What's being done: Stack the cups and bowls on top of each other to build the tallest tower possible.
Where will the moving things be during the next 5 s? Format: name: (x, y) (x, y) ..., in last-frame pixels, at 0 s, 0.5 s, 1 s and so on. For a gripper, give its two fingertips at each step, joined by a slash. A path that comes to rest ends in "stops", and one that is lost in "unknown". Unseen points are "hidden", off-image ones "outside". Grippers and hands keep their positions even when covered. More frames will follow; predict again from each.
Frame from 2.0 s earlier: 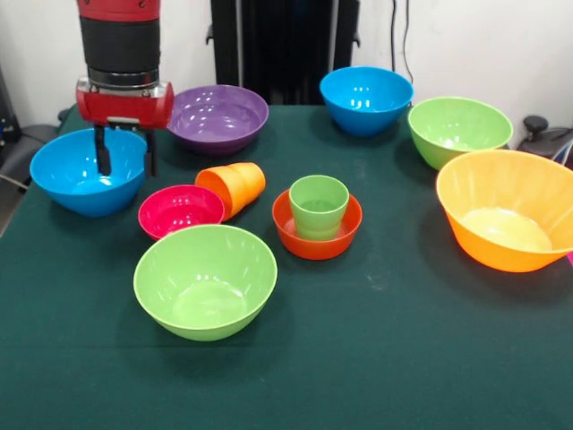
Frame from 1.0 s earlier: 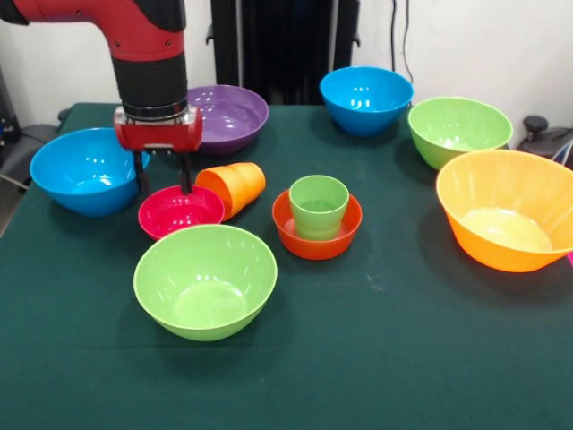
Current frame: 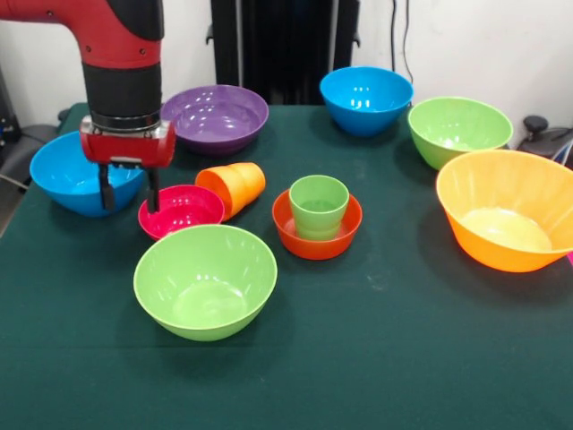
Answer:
small pink bowl: (182, 215) (182, 215) (184, 216) (182, 224) (185, 228) (199, 204) (195, 187) (192, 177) (176, 140) (165, 101) (210, 106)
light green bowl: (205, 282) (205, 282) (205, 284) (207, 292) (211, 299) stops
orange cup: (229, 189) (229, 189) (229, 189) (229, 189) (229, 189) (231, 188) (234, 178) (234, 174) (225, 180) stops
gripper: (152, 212)/(120, 210) (176, 233)/(145, 232) (186, 239)/(157, 240) (182, 246)/(156, 246) (177, 248)/(159, 248) (169, 217)/(169, 217) (165, 199)/(165, 199) (163, 191)/(163, 191) (149, 154)/(149, 154) (126, 106)/(126, 106) (183, 120)/(183, 120)

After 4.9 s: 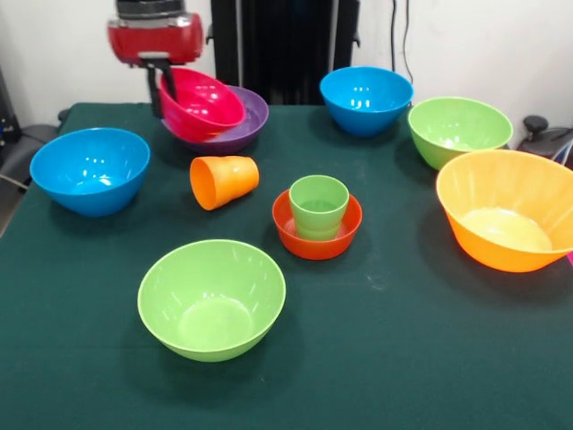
small pink bowl: (201, 106) (249, 105) (266, 103) (275, 99) (308, 101) (328, 116) (322, 126) (316, 131) (314, 131) (309, 128) (309, 125)
gripper: (168, 117)/(168, 117) (229, 119)/(229, 119) (237, 117)/(237, 117) (241, 113)/(241, 113) (276, 114)/(276, 114) (303, 130)/(303, 130) (293, 140)/(293, 140) (285, 145)/(285, 145) (285, 144)/(285, 144) (277, 140)/(277, 140) (275, 137)/(275, 137)

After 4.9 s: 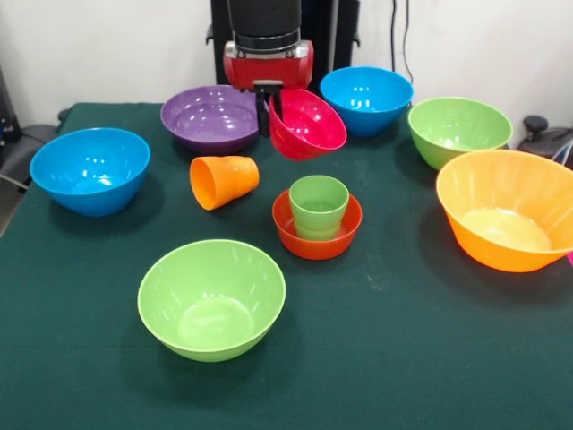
small pink bowl: (306, 125) (320, 125) (336, 127) (342, 128) (340, 128) (345, 128) (360, 137) (367, 149) (362, 159) (364, 159) (364, 151)
gripper: (275, 137)/(275, 137) (283, 137)/(283, 137) (305, 140)/(305, 140) (308, 141)/(308, 141) (306, 141)/(306, 141) (311, 141)/(311, 141) (329, 146)/(329, 146) (330, 165)/(330, 165) (323, 175)/(323, 175) (327, 173)/(327, 173) (329, 166)/(329, 166)

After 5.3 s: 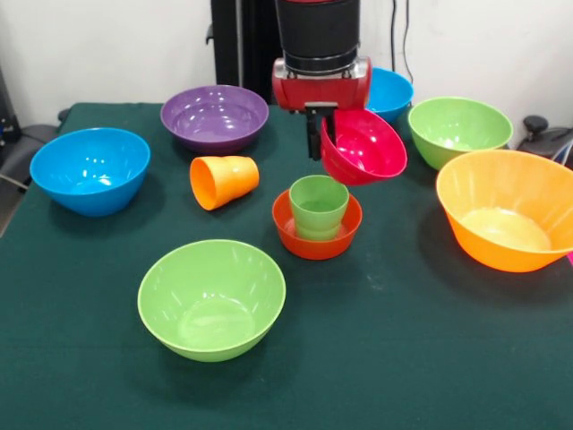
small pink bowl: (363, 147) (342, 140) (336, 137) (344, 139) (352, 144) (345, 153) (336, 162) (336, 169) (339, 177) (340, 178) (338, 169)
gripper: (328, 161)/(328, 161) (305, 150)/(305, 150) (296, 149)/(296, 149) (305, 150)/(305, 150) (317, 154)/(317, 154) (310, 162)/(310, 162) (297, 173)/(297, 173) (297, 179)/(297, 179) (302, 188)/(302, 188) (303, 190)/(303, 190) (301, 184)/(301, 184)

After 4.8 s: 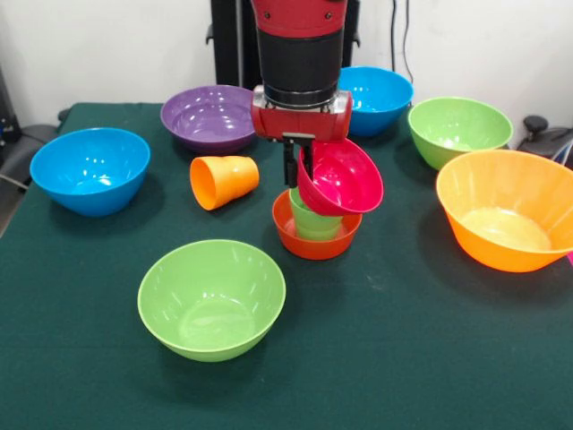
small pink bowl: (339, 176) (335, 159) (329, 148) (328, 149) (328, 148) (331, 144) (334, 141) stops
gripper: (302, 188)/(302, 188) (296, 170)/(296, 170) (288, 159)/(288, 159) (290, 160)/(290, 160) (289, 158)/(289, 158) (292, 156)/(292, 156) (298, 151)/(298, 151) stops

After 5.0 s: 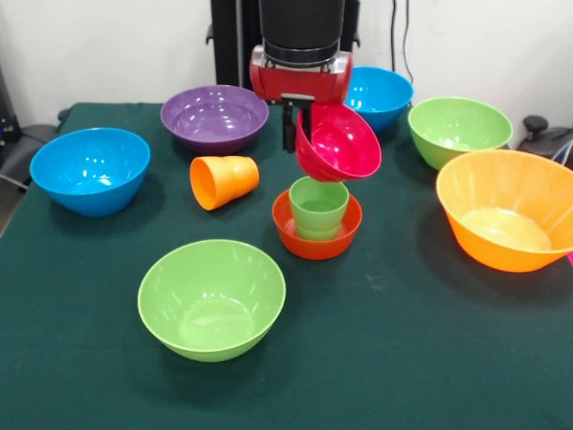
small pink bowl: (338, 143) (338, 148) (339, 156) (340, 161) (340, 161) (337, 161) (328, 162) (326, 164) (329, 165) stops
gripper: (300, 153)/(300, 153) (301, 157)/(301, 157) (303, 169)/(303, 169) (303, 172)/(303, 172) (304, 172)/(304, 172) (300, 172)/(300, 172) (292, 172)/(292, 172) (289, 175)/(289, 175) (292, 176)/(292, 176) stops

